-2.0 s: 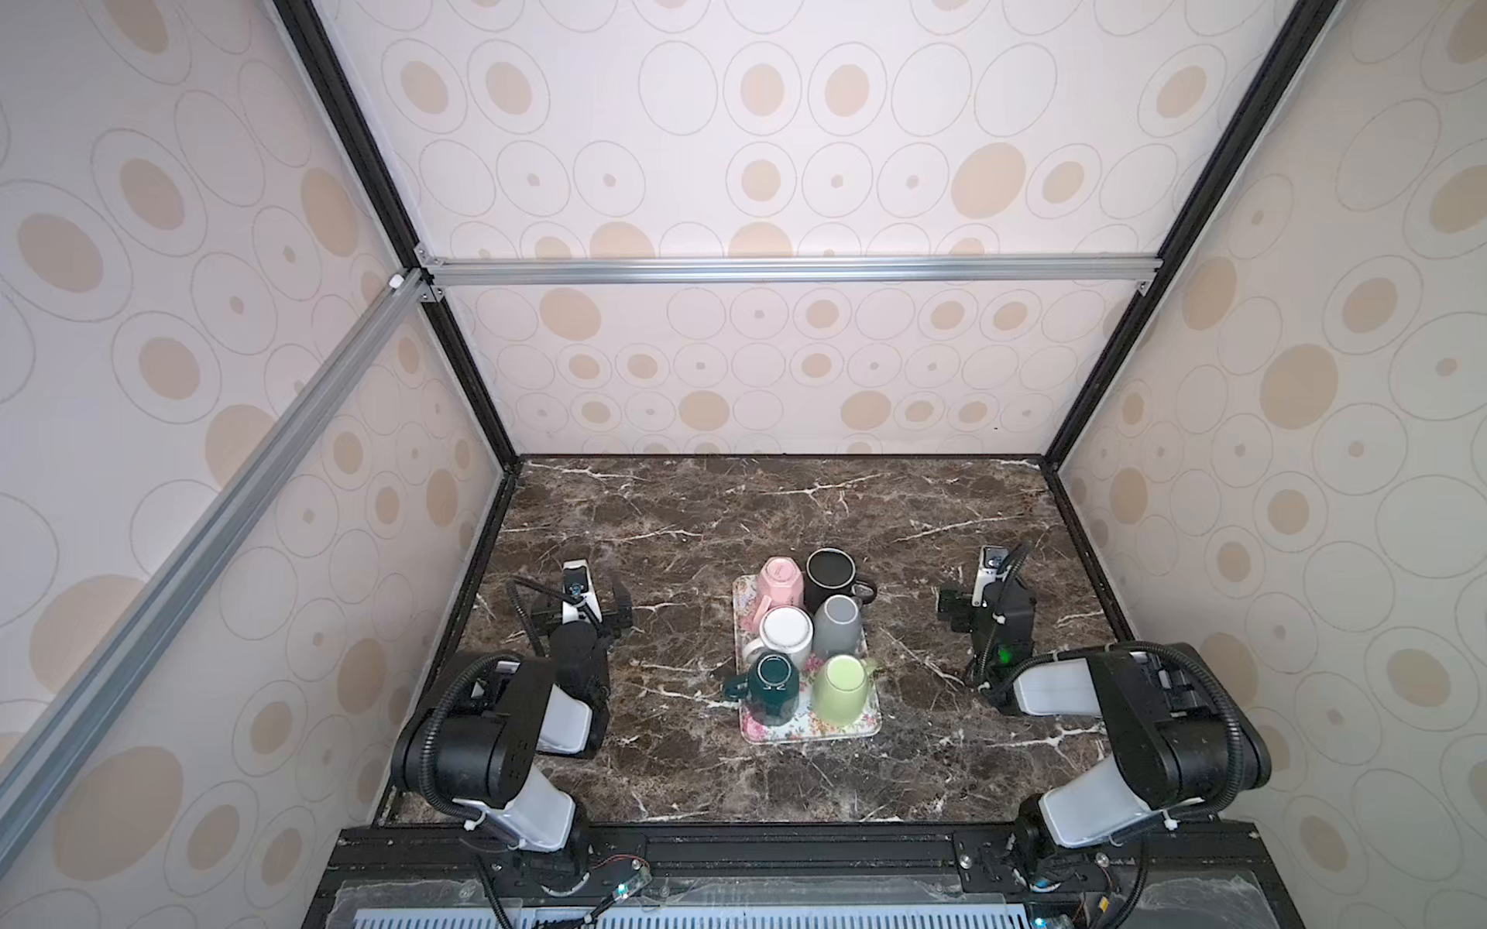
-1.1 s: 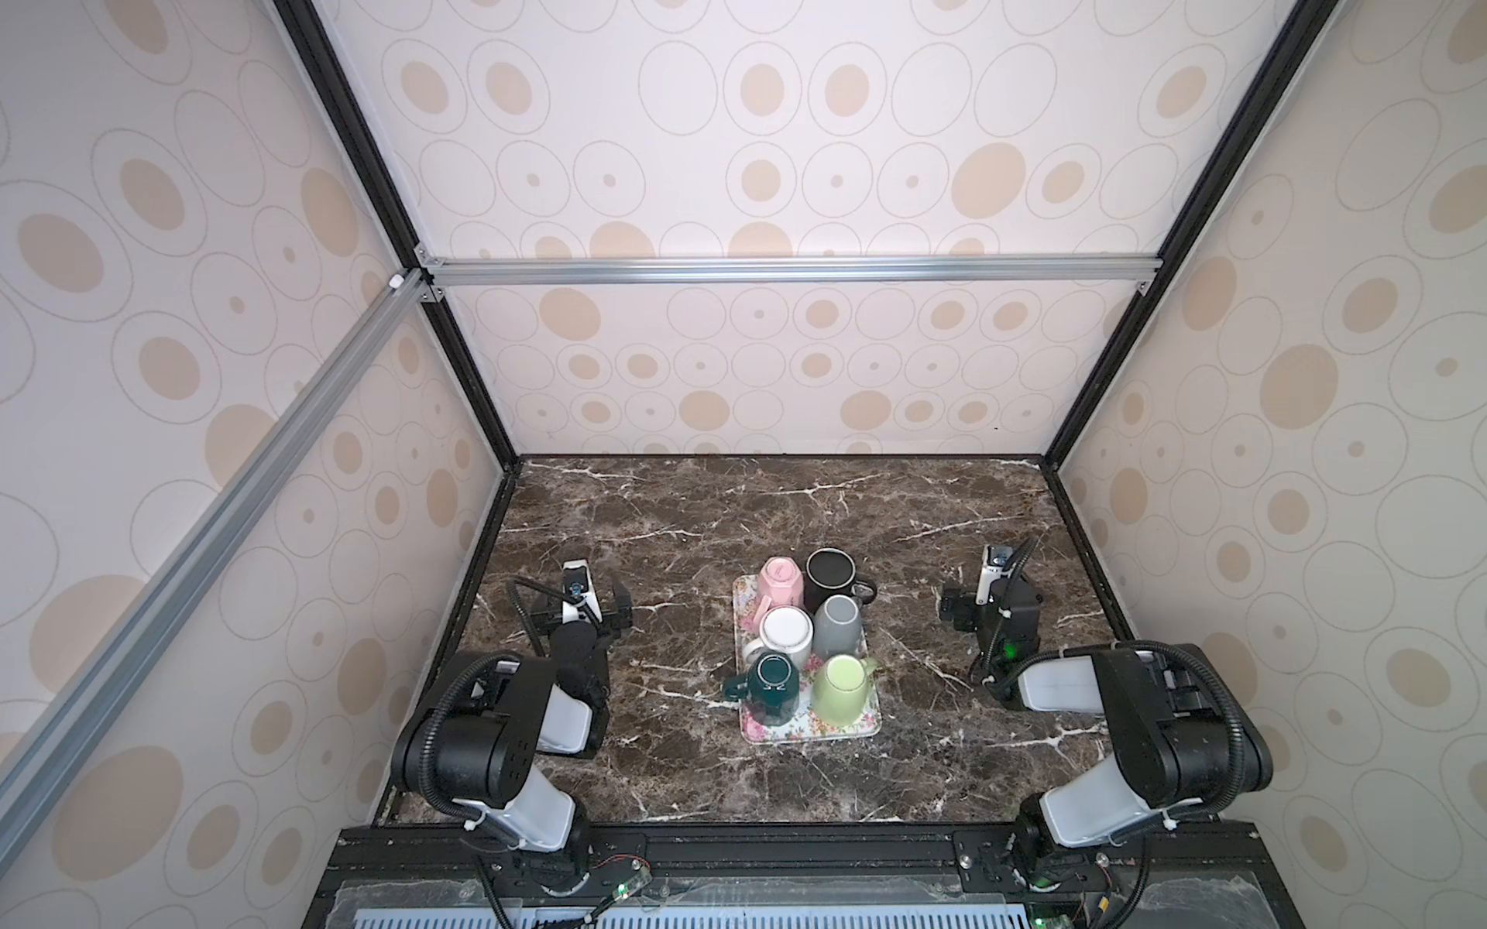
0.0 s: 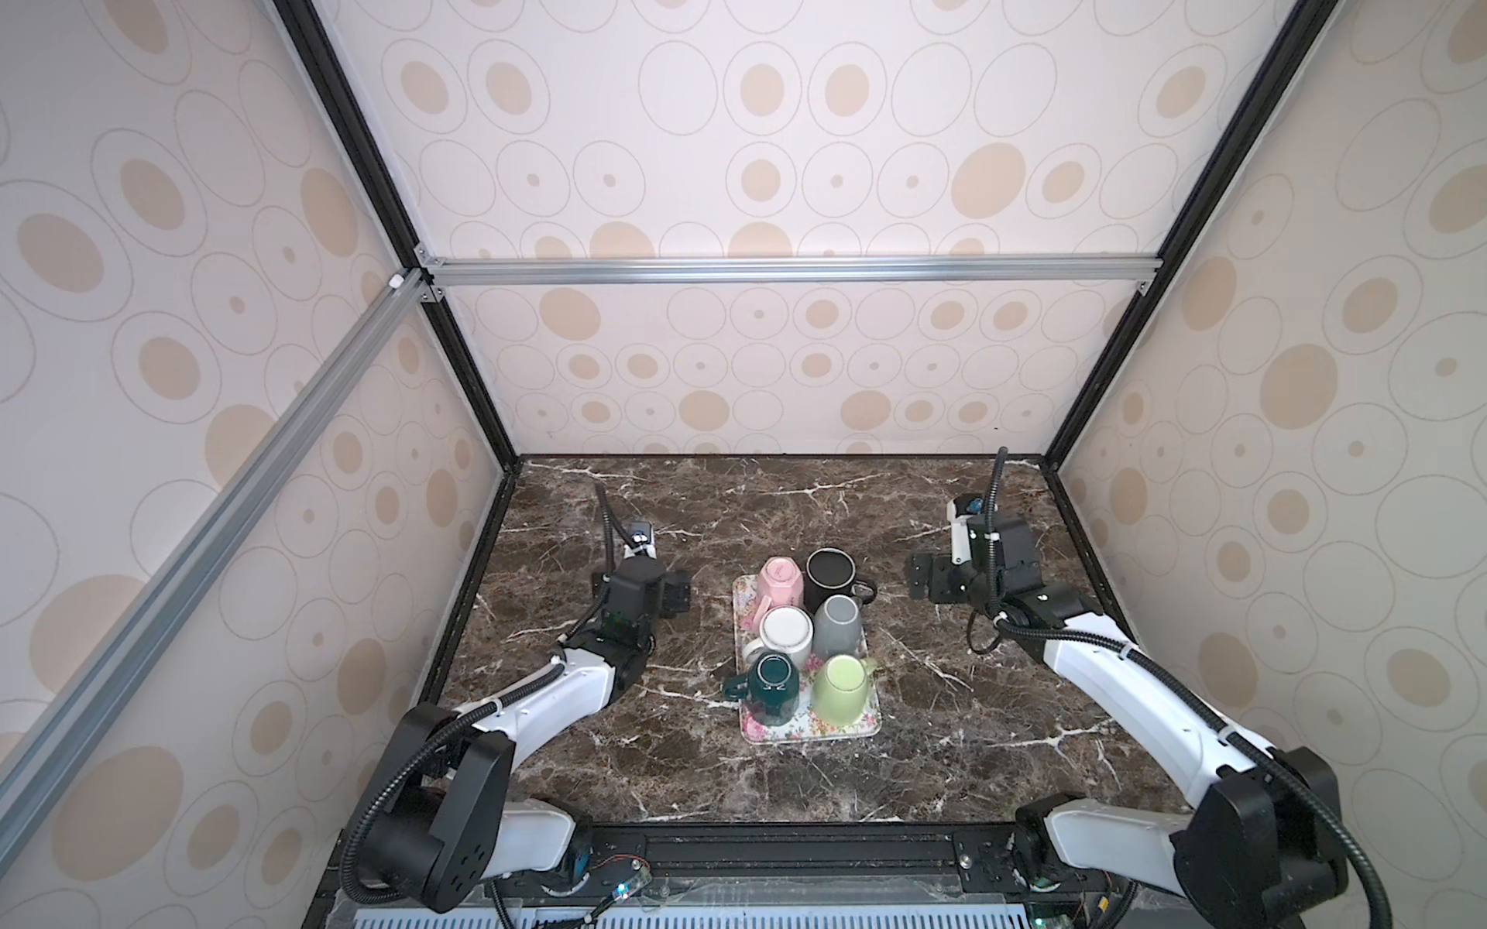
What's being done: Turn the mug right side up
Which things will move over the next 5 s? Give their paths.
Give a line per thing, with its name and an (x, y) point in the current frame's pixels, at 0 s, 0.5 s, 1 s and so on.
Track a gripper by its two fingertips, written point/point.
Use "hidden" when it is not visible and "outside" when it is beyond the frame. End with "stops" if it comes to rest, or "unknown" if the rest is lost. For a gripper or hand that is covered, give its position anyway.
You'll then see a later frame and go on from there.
robot's left gripper: (622, 567)/(679, 565) (685, 624)/(742, 636) (690, 655)/(746, 667) (670, 675)/(728, 681) (665, 673)/(724, 676) (674, 672)/(731, 677) (689, 671)/(745, 679) (696, 676)/(753, 688) (710, 681)/(766, 698) (742, 691)/(784, 712) (748, 700)/(777, 716)
robot's right gripper: (908, 563)/(965, 562) (900, 608)/(951, 603) (897, 614)/(946, 609) (899, 612)/(947, 607) (898, 613)/(945, 611) (897, 626)/(944, 625) (896, 632)/(943, 633) (896, 630)/(942, 632) (898, 635)/(945, 637) stops

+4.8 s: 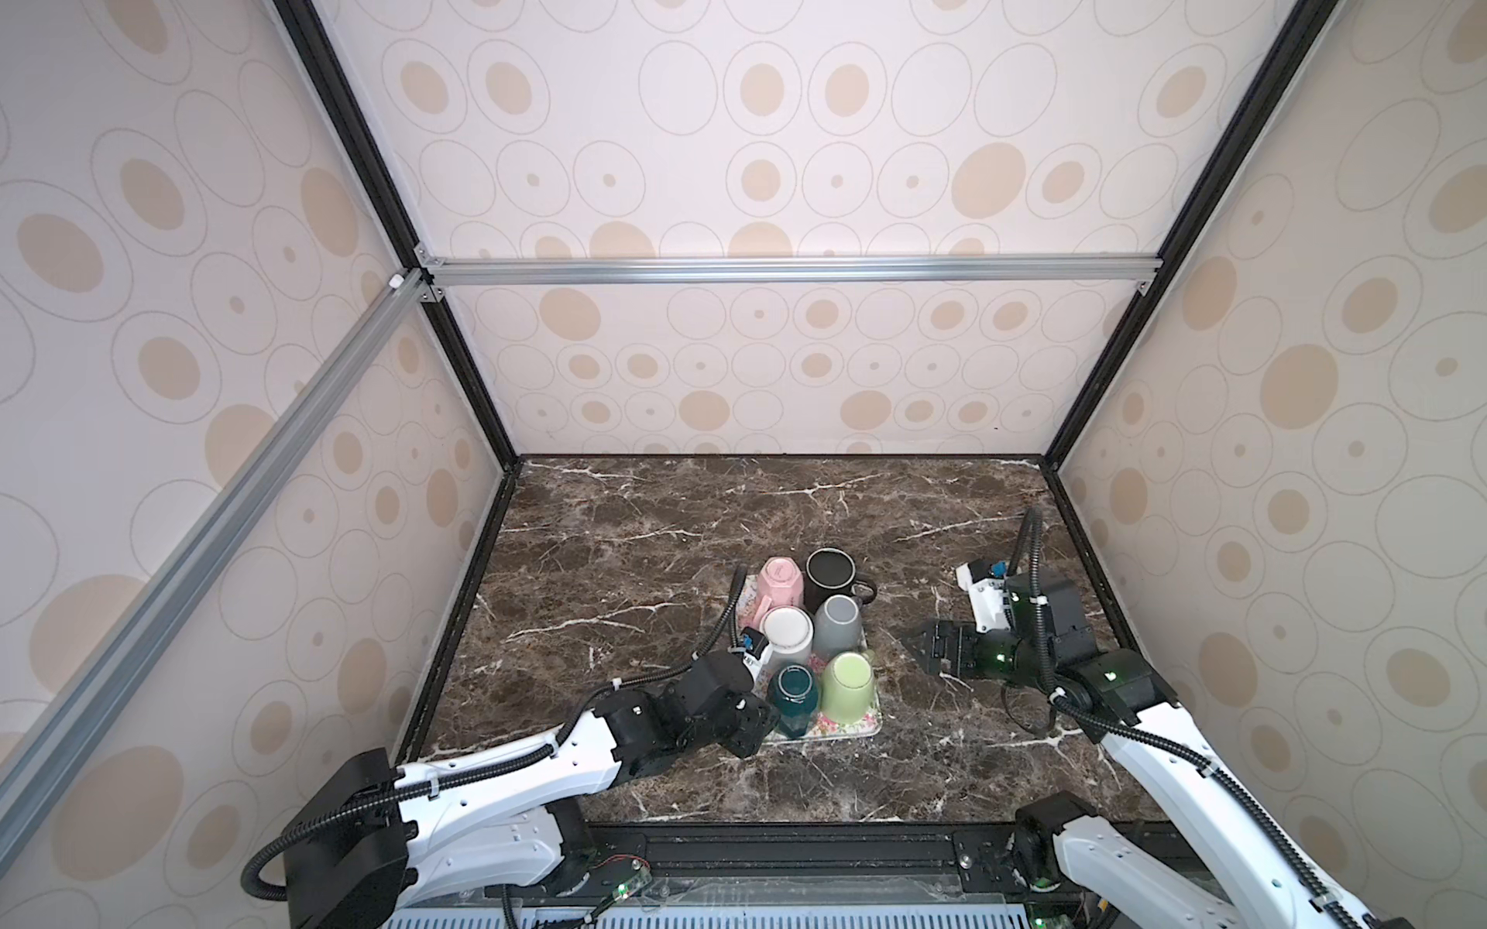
dark teal mug: (792, 701) (792, 700) (792, 698) (791, 692) (789, 685) (787, 677) (790, 672) (809, 643) (838, 601) (863, 568) (873, 558)
robot's left gripper: (748, 700)/(778, 717) (750, 703)/(777, 719) (753, 711)/(774, 724) (764, 707)/(779, 717) (766, 712)/(773, 716) (763, 702)/(770, 705) (766, 698)/(774, 701) (792, 672)/(799, 675) (815, 637)/(822, 639) (852, 595)/(859, 597) (869, 569)/(874, 570)
robot's right gripper: (904, 638)/(952, 639) (906, 644)/(955, 645) (906, 649)/(955, 649) (906, 652)/(955, 653) (906, 655)/(955, 656) (905, 657)/(953, 659) (898, 660)/(943, 663) (890, 658)/(930, 662) (883, 647)/(916, 652) (881, 622)/(899, 625) (873, 597)/(885, 601)

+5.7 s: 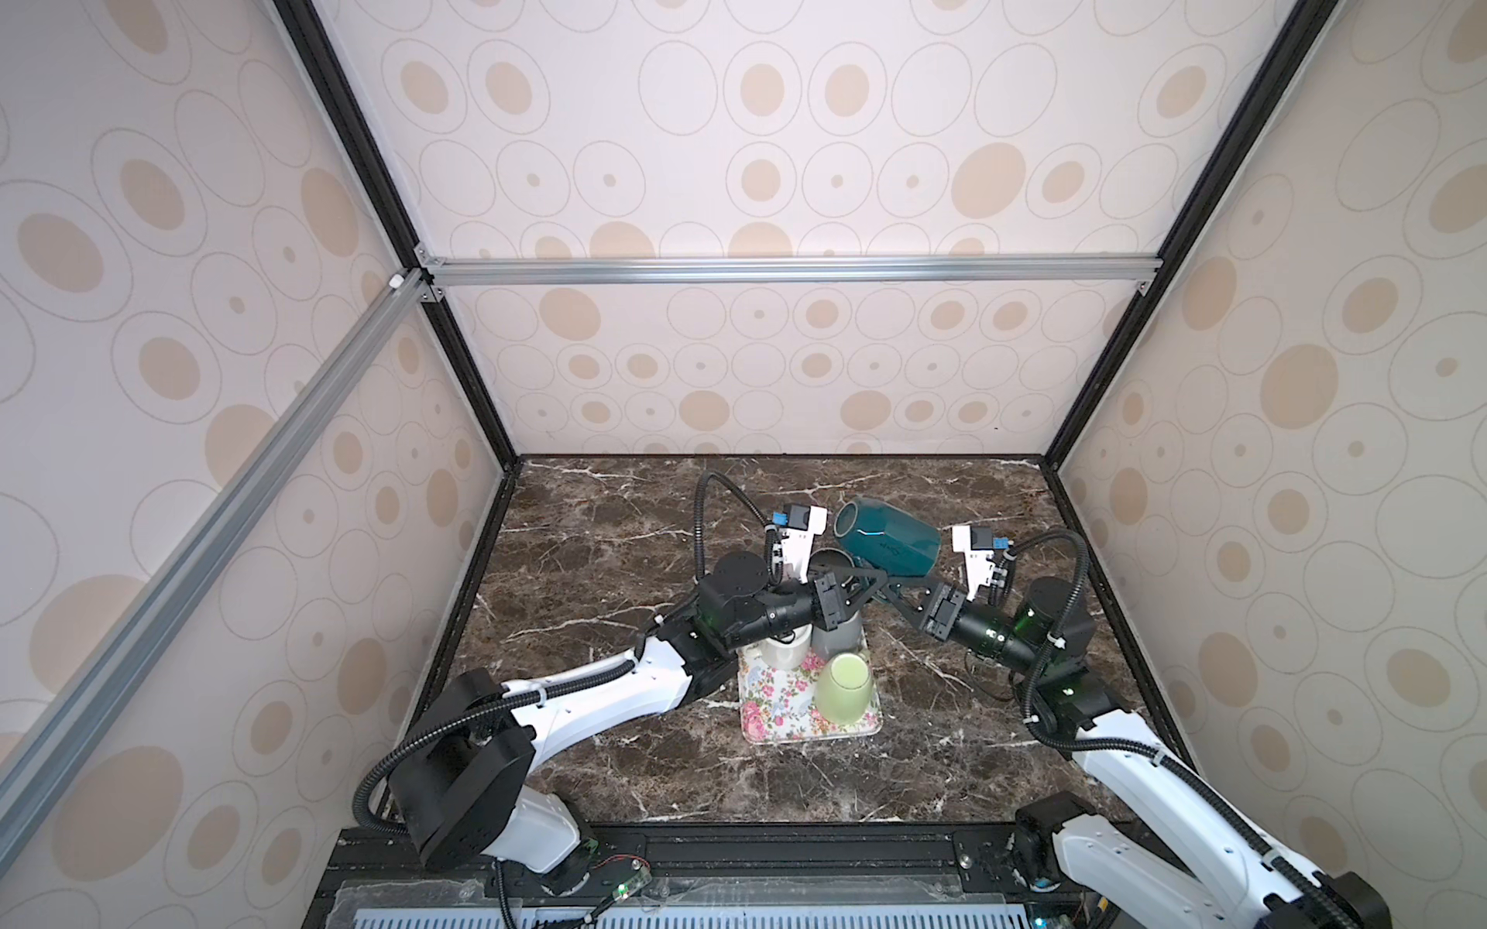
dark teal mug: (888, 543) (888, 541) (885, 541) (883, 541) (878, 546) (886, 557) (906, 557) (933, 552) (955, 557) stops
robot's left gripper: (882, 580)/(886, 580) (882, 579)/(885, 579) (885, 582)/(888, 582) (887, 584)/(889, 584) (884, 591)/(901, 592) (872, 597)/(906, 599) (833, 583)/(875, 588) (796, 592)/(843, 598) (768, 597)/(817, 604) stops
robot's right gripper: (879, 583)/(885, 584) (882, 583)/(886, 583) (881, 583)/(884, 583) (885, 580)/(886, 580) (886, 583)/(888, 583) (893, 589)/(897, 590) (910, 597)/(915, 598) (938, 571)/(945, 573) (954, 572)/(961, 574) (956, 569)/(963, 570) (943, 561)/(981, 568)

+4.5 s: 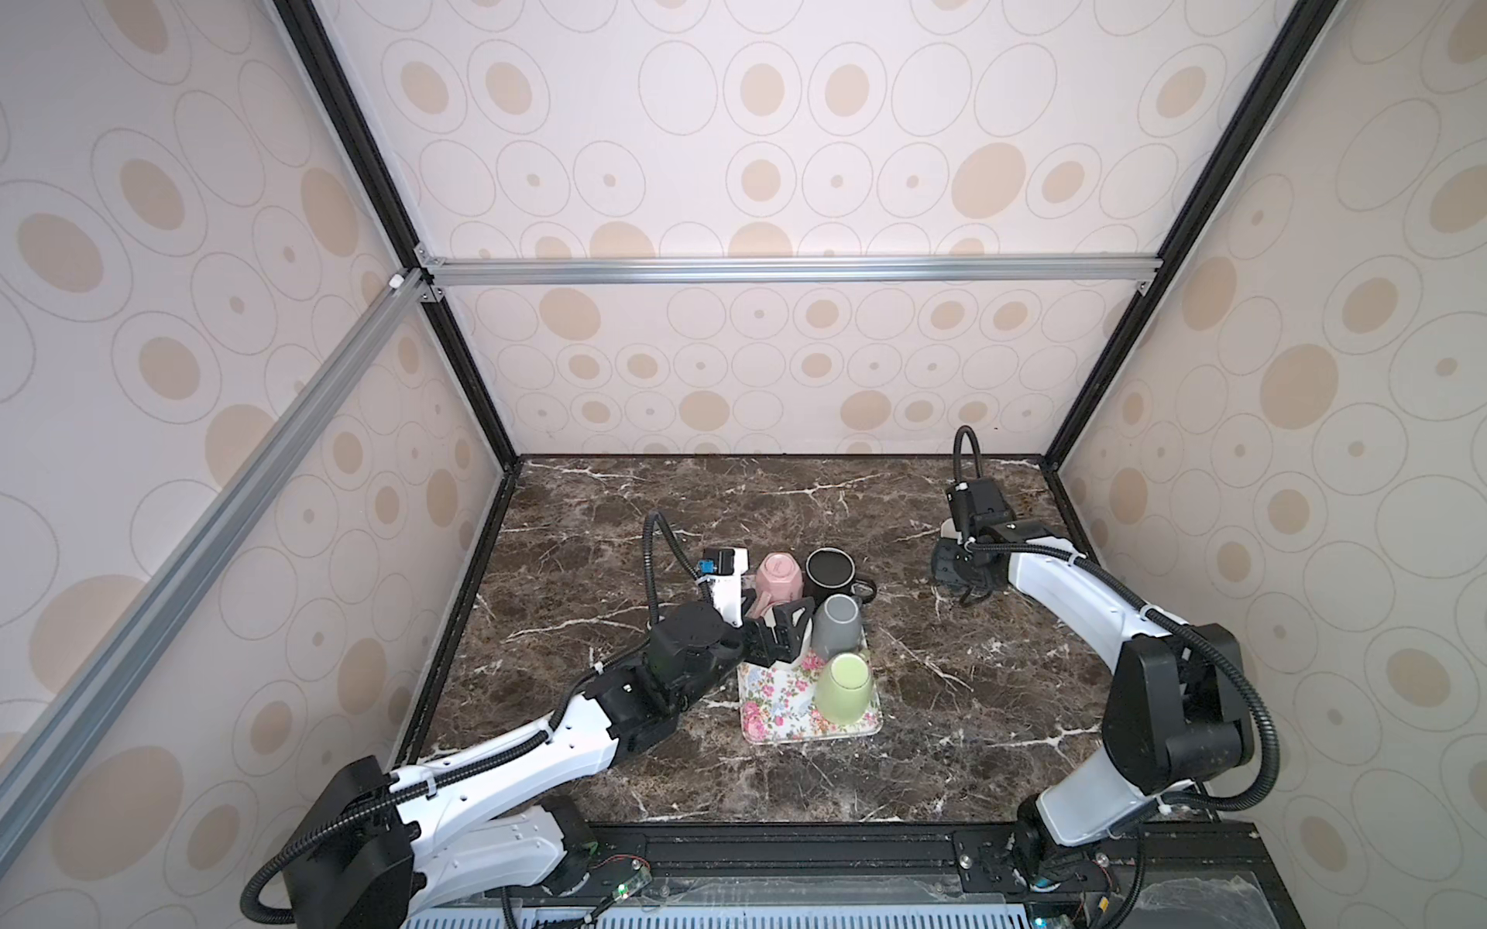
light green mug: (843, 687) (843, 687) (843, 687) (843, 687) (843, 687) (843, 687) (839, 689) (829, 693) (819, 697) stops
robot's left gripper: (761, 597)/(811, 604) (757, 601)/(808, 608) (752, 609)/(805, 618) (747, 627)/(801, 636) (754, 630)/(808, 638) (752, 619)/(806, 625) (746, 607)/(801, 616) (746, 608)/(801, 618) (746, 608)/(801, 618) (745, 607)/(800, 618) (730, 617)/(784, 635)
robot's right gripper: (956, 569)/(963, 570) (943, 561)/(981, 568) (937, 558)/(978, 568) (922, 621)/(958, 629) (906, 649)/(937, 654) (877, 636)/(909, 644) (858, 633)/(890, 639) (866, 645)/(898, 650) (868, 675)/(901, 675) (871, 707)/(905, 702) (870, 719)/(892, 710)

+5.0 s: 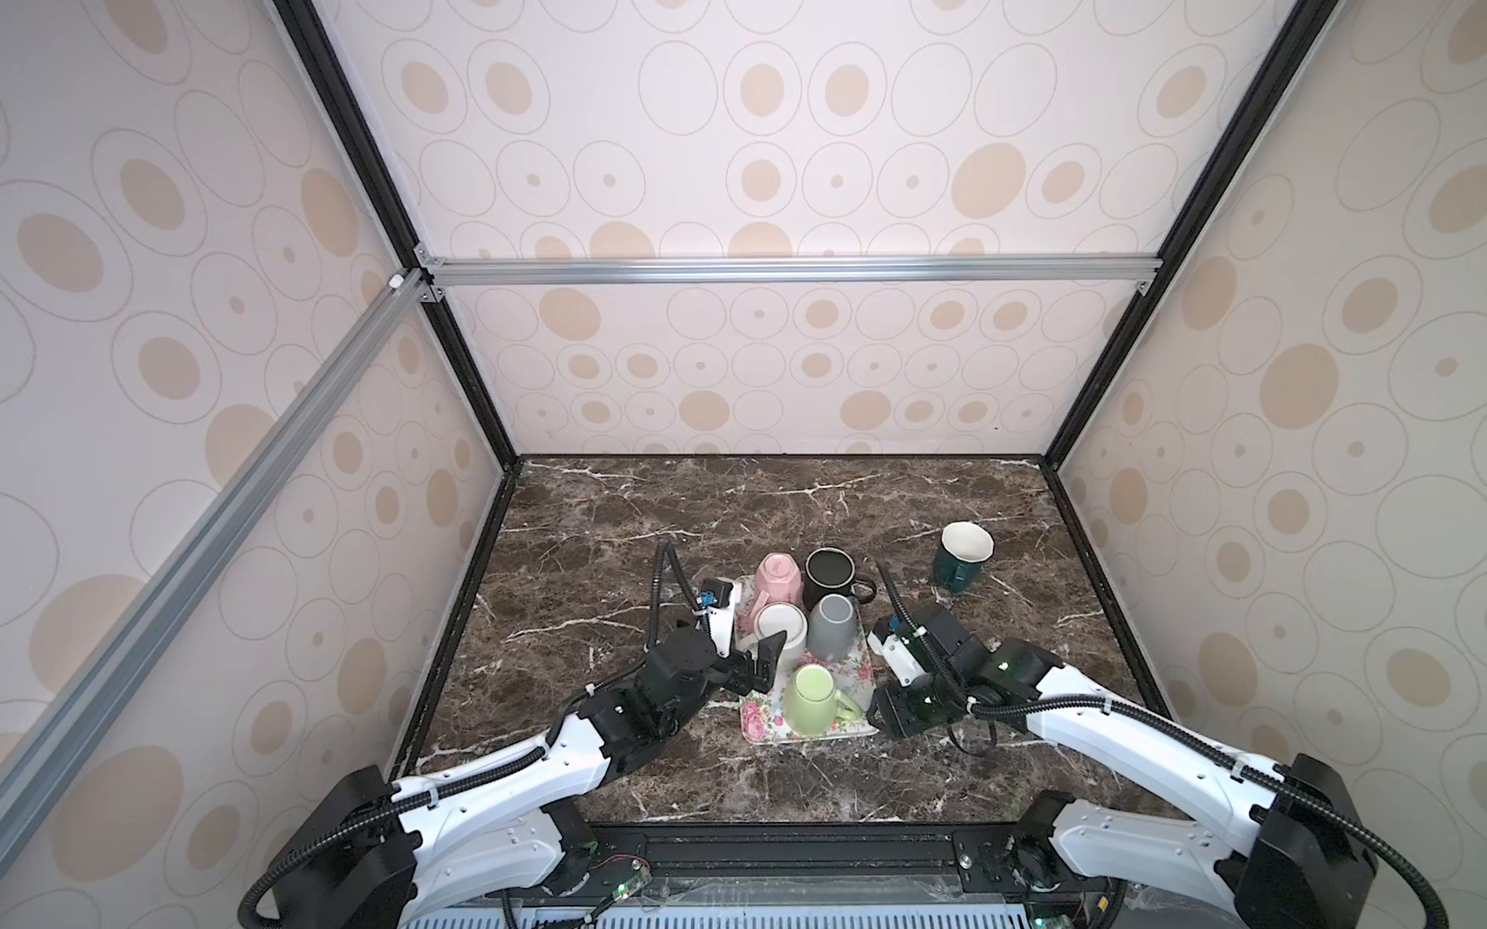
light green mug: (813, 699) (813, 699) (813, 699) (812, 698) (811, 697) (810, 694) (808, 688) (810, 681) (814, 677) (829, 672) (843, 659)
robot's left gripper: (730, 617)/(784, 635) (720, 621)/(774, 640) (710, 618)/(764, 636) (694, 623)/(748, 640) (702, 622)/(756, 642) (706, 622)/(759, 642) (703, 624)/(755, 643) (702, 626)/(755, 645) (704, 628)/(756, 646) (710, 632)/(760, 647) (724, 638)/(772, 654)
robot's right gripper: (870, 719)/(892, 710) (849, 714)/(871, 700) (843, 706)/(864, 690) (839, 707)/(856, 693) (838, 715)/(853, 701) (835, 708)/(847, 696) (836, 702)/(845, 693) (833, 702)/(840, 694) (839, 699)/(843, 694) (851, 693)/(856, 689) (871, 674)/(876, 670)

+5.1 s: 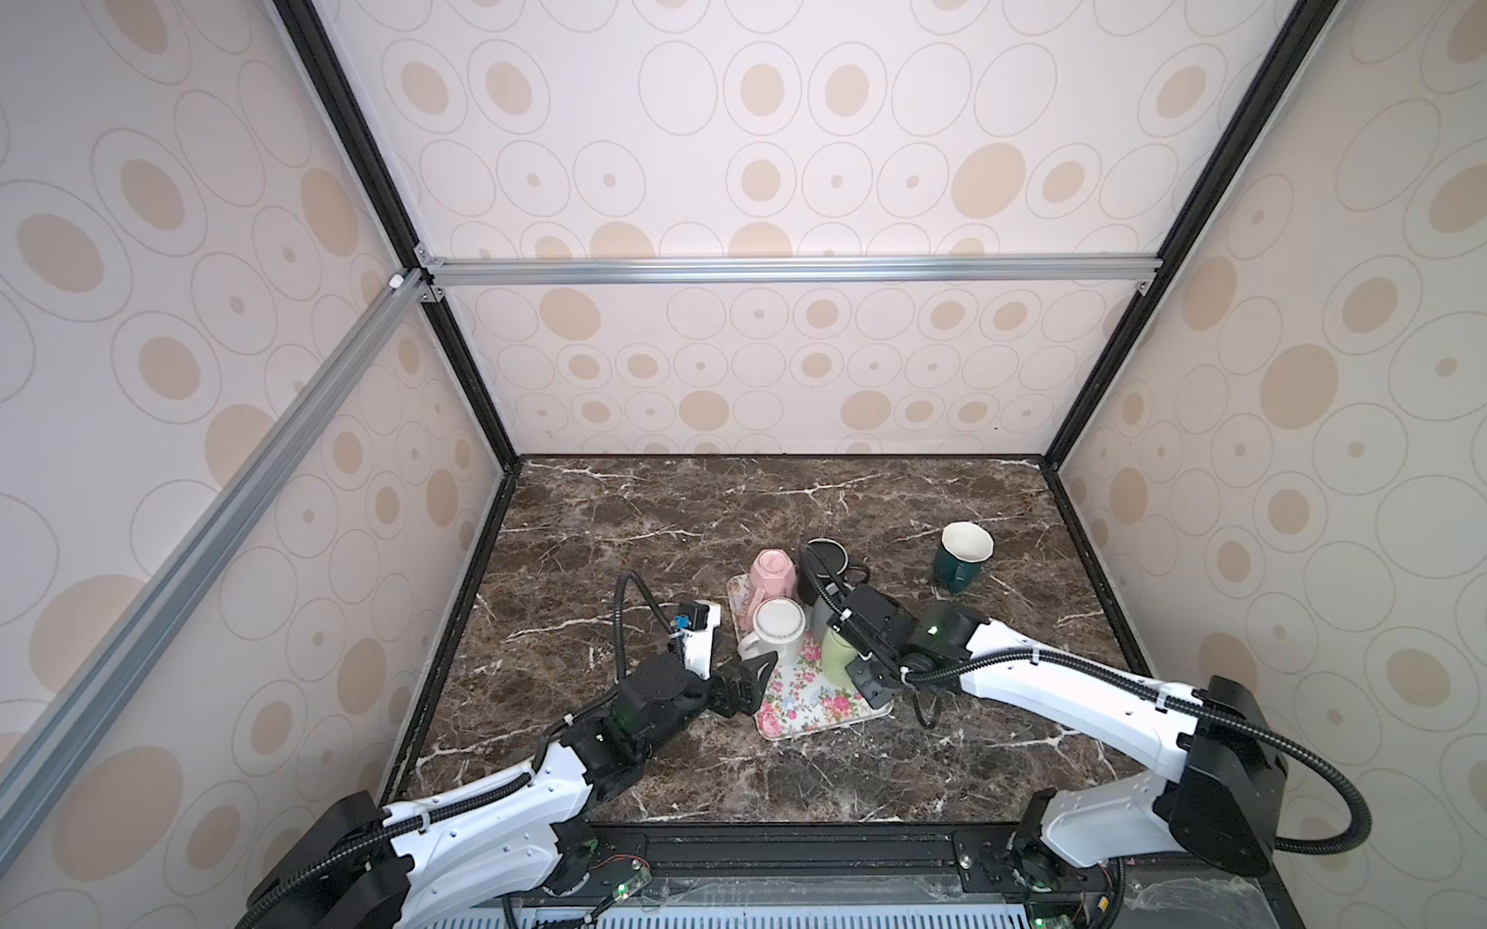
light green mug: (846, 655) (841, 607) (836, 562) (836, 552) (842, 547) (848, 546) (851, 545) (854, 541) stops
robot's left gripper: (727, 640)/(774, 655) (748, 636)/(790, 653) (780, 610)/(819, 629) (809, 591)/(841, 611) (834, 585)/(855, 604) (845, 582)/(861, 596) (849, 583)/(865, 596) (849, 583)/(866, 597) (845, 583)/(867, 598) (851, 589)/(868, 599) (860, 585)/(873, 593)
robot's right gripper: (872, 671)/(877, 667) (871, 615)/(877, 612) (857, 587)/(863, 584) (864, 575)/(870, 573) (860, 578)/(866, 577) (864, 576)/(870, 574) stops

